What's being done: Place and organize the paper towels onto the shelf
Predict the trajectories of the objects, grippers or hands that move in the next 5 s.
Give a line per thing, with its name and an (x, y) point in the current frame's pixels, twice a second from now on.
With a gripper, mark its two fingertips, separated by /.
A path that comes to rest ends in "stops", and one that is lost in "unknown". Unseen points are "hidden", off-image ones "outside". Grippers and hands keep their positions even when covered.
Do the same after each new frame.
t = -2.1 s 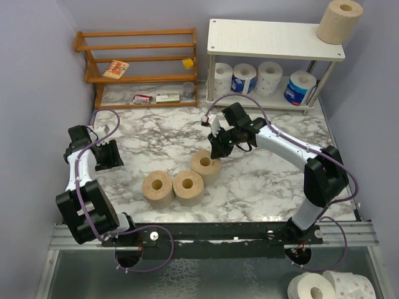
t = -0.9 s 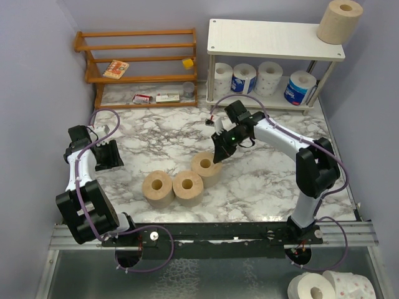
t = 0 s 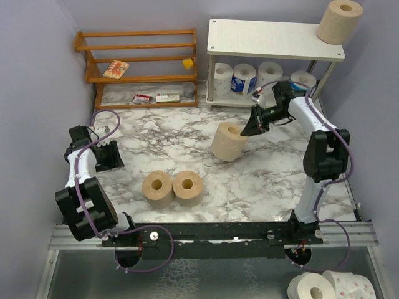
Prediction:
brown paper towel roll: (229, 142) (237, 90) (266, 48) (303, 24) (301, 25) (308, 24) stops
robot's left gripper: (113, 167)/(123, 165) (112, 167)/(123, 165) (112, 167)/(123, 165) (111, 168)/(122, 165) (111, 168)/(121, 165) (111, 168)/(121, 165) (111, 168)/(121, 165) (110, 169)/(120, 166) (109, 169)/(119, 166) (108, 170)/(119, 166) (104, 171)/(114, 168)
robot's right gripper: (240, 136)/(241, 136) (251, 87)/(252, 87) (279, 48)/(280, 48) (315, 34)/(316, 34) (313, 34)/(314, 34) (319, 33)/(320, 34) (322, 33)/(324, 34) (316, 27)/(335, 34) (310, 48)/(339, 31) (257, 141)/(266, 116) (206, 173)/(205, 150)

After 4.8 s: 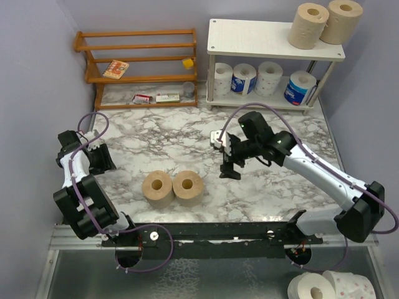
brown paper towel roll: (188, 188) (188, 188) (188, 188) (190, 188) (186, 174) (211, 83) (256, 28) (270, 23) (274, 30) (280, 28) (279, 26)
robot's right gripper: (220, 175)/(220, 151) (187, 178)/(183, 158) (188, 183)/(186, 166) (188, 177)/(187, 173) (186, 163)/(186, 160) (212, 76)/(214, 73) (264, 21)/(268, 19) (281, 19)/(285, 18) (285, 27)/(289, 27) (292, 26)/(297, 27) (286, 15)/(307, 16)

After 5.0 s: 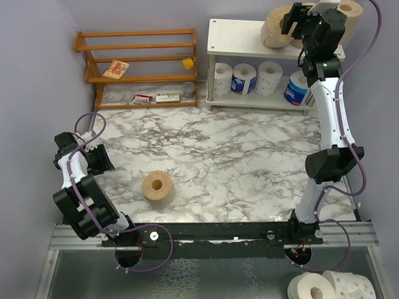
brown paper towel roll: (158, 189) (158, 189) (158, 189) (158, 189) (158, 189) (158, 189) (158, 189) (158, 189) (158, 189) (163, 178) (170, 145)
robot's left gripper: (104, 171)/(114, 167) (104, 171)/(114, 167) (96, 173)/(116, 165) (96, 162)/(117, 157) (130, 156)/(142, 166) (139, 174)/(145, 187) (145, 175)/(149, 185) (150, 177)/(152, 186) (151, 180)/(152, 186) (154, 183)/(154, 184) (157, 140)/(157, 140)
robot's right gripper: (285, 14)/(307, 15) outside (268, 113)/(287, 94) (257, 152)/(274, 142) (272, 149)/(293, 144) (290, 148)/(312, 148) stops

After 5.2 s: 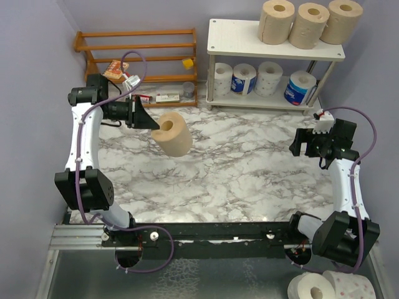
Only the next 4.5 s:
brown paper towel roll: (172, 134) (182, 103) (191, 64) (205, 40) (218, 27) (223, 23) (225, 22) (233, 26) (235, 22) (236, 22)
robot's left gripper: (159, 126)/(160, 126) (159, 90)/(159, 90) (171, 51)/(172, 51) (191, 41)/(192, 41) (209, 26)/(210, 26) (211, 22)/(212, 22) (215, 27)/(215, 26) (218, 30)/(223, 27) (209, 14)/(229, 1) (147, 23)/(179, 18)

